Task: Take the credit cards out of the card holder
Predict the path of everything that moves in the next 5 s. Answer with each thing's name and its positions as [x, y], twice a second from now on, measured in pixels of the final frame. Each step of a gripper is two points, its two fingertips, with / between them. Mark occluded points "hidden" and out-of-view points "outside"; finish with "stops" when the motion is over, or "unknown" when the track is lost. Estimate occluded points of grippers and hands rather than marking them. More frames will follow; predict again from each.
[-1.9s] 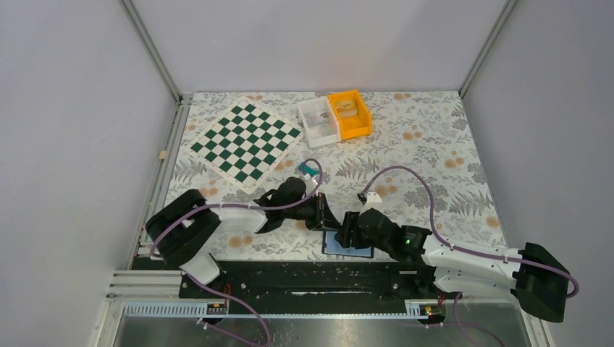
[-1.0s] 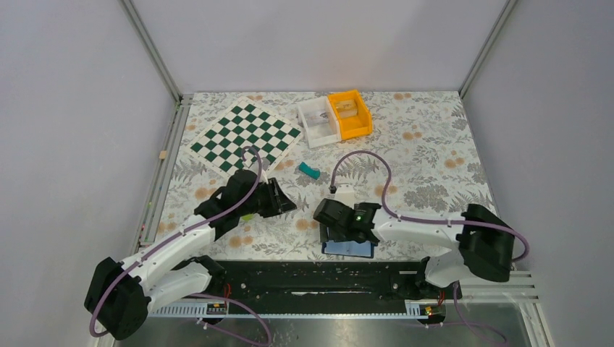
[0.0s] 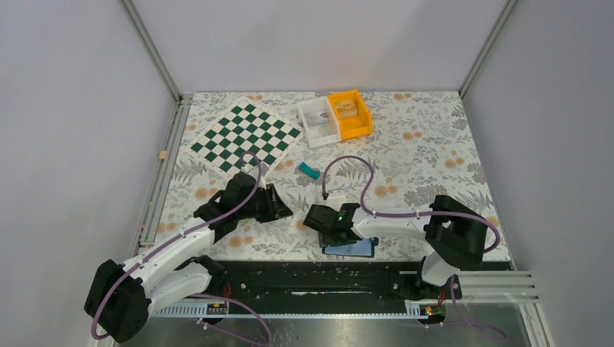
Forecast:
blue card holder: [348, 240] [348, 240] [341, 243] [340, 243] [343, 243] [342, 243] [334, 241] stops
robot's left gripper: [287, 213]/[291, 212] [287, 214]/[292, 213] [293, 217]/[298, 216] [316, 234]/[318, 233] [328, 239]/[329, 239] [325, 238]/[327, 237] [318, 229]/[319, 229] [317, 230]/[319, 229] [328, 233]/[329, 232] [333, 234]/[334, 234] [341, 234]/[343, 234]
robot's right gripper: [327, 241]/[344, 238] [333, 239]/[339, 238] [329, 240]/[330, 240] [329, 242]/[330, 241] [335, 243]/[336, 243] [335, 243]/[335, 243] [324, 239]/[325, 239] [323, 239]/[325, 238] [324, 238]/[332, 235] [332, 234]/[348, 230] [341, 231]/[348, 229]

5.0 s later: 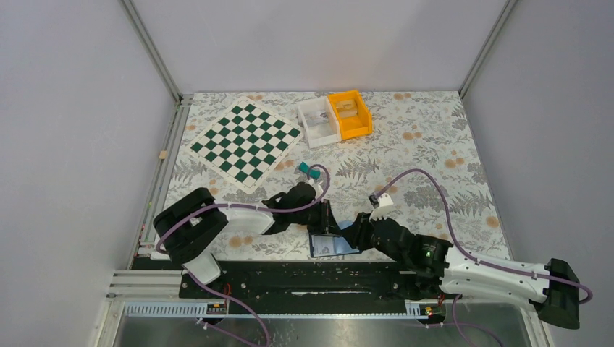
robot's left gripper: [341, 234]/[343, 234] [323, 209]/[326, 208] [297, 222]/[305, 219] [278, 211]/[290, 207] [272, 215]/[285, 212] [272, 216]/[285, 212] [273, 216]/[286, 212] [276, 217]/[288, 213] stops
robot's right gripper: [341, 232]/[346, 230] [330, 241]/[336, 240] [333, 240]/[345, 238] [314, 237]/[334, 234] [312, 242]/[332, 238] [315, 245]/[334, 240] stops

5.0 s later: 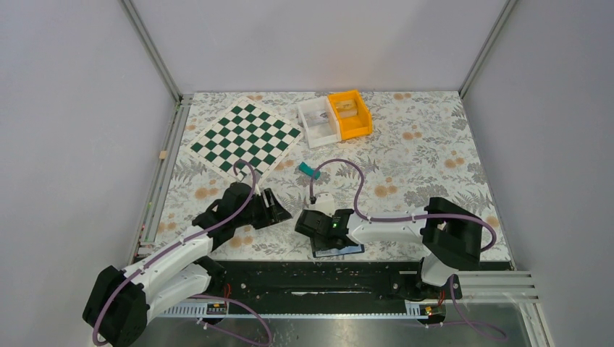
robot's left gripper: [279, 219]/[290, 215] [291, 232]/[300, 229] [300, 239]/[309, 237] [305, 238]/[314, 236] [313, 229]/[320, 227] [313, 232]/[320, 230] [317, 232]/[318, 232] [318, 232]/[318, 232] [317, 233]/[318, 233] [321, 219]/[325, 219] [337, 229]/[340, 228]
robot's right gripper: [317, 243]/[330, 241] [318, 243]/[331, 241] [321, 243]/[332, 241] [322, 242]/[332, 240] [326, 242]/[334, 241] [327, 242]/[333, 240] [327, 240]/[336, 239] [332, 239]/[341, 238] [353, 236]/[365, 236] [360, 227]/[369, 227] [354, 238]/[360, 240]

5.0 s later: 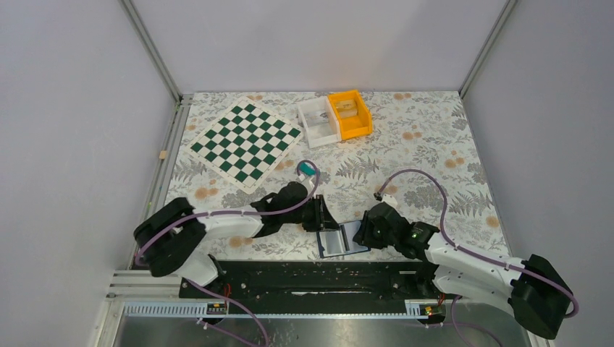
silver credit card: [335, 240] [334, 240] [333, 240] [331, 239] [330, 239] [328, 236] [326, 223] [323, 212] [317, 208] [313, 206] [313, 205]
robot's left gripper: [336, 228]/[340, 228] [335, 234]/[339, 234] [337, 235]/[342, 234] [340, 235]/[342, 234] [339, 235]/[339, 235] [332, 234]/[332, 234] [323, 225]/[323, 225] [311, 208]/[311, 208] [305, 208]/[305, 207] [306, 209]/[306, 209] [300, 205]/[305, 197]
robot's right gripper: [354, 238]/[360, 239] [352, 236]/[358, 239] [353, 237]/[358, 239] [353, 237]/[358, 239] [353, 237]/[359, 240] [354, 237]/[360, 240] [356, 223]/[364, 223] [340, 216]/[349, 204] [328, 224]/[332, 209] [319, 221]/[321, 211] [321, 208]/[321, 208]

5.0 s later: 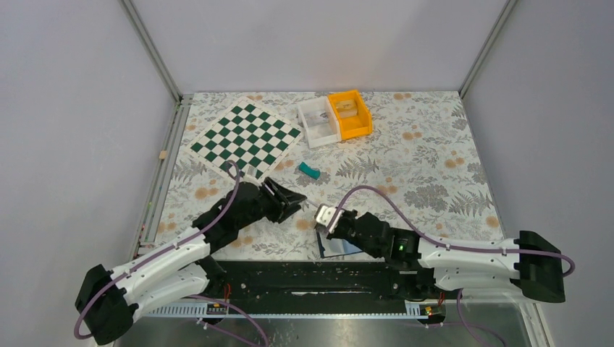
silver credit card: [313, 205] [320, 210] [328, 214] [328, 211] [327, 206] [326, 187] [309, 136] [309, 116] [314, 111] stops
robot's left gripper: [300, 205]/[305, 197] [294, 193]/[304, 194] [306, 208]/[313, 210] [313, 207]/[318, 207] [317, 207]/[317, 207] [315, 199]/[315, 199] [300, 137]/[300, 137] [297, 116]/[297, 116] [301, 109]/[301, 109] [304, 111]/[304, 111] [308, 109]/[308, 108]
robot's right gripper: [321, 208]/[321, 208] [332, 213]/[332, 213] [339, 215]/[339, 215] [339, 214]/[339, 214] [338, 211]/[338, 211] [338, 210]/[348, 207] [354, 209]/[376, 207] [367, 208]/[392, 209] [364, 211]/[390, 211] stops

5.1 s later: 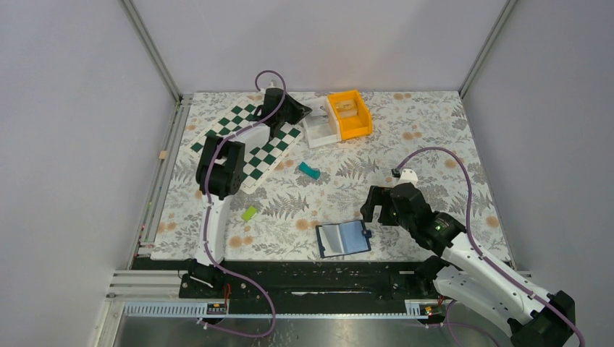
robot's left gripper: [309, 109]/[309, 109] [310, 109]/[311, 109] [310, 108]/[310, 108] [310, 108]/[310, 108] [310, 107]/[311, 106] [310, 107]/[313, 104] [306, 108]/[311, 102] [297, 99]/[307, 91] [276, 147]/[297, 143] [263, 185]/[281, 190] [264, 187]/[283, 190]
robot's right gripper: [362, 209]/[387, 210] [362, 209]/[387, 210] [362, 208]/[388, 209] [363, 207]/[388, 208] [365, 205]/[390, 206] [366, 204]/[392, 204] [367, 205]/[393, 205] [367, 209]/[392, 209] [383, 200]/[409, 202] [390, 201]/[415, 205] [388, 204]/[412, 209]

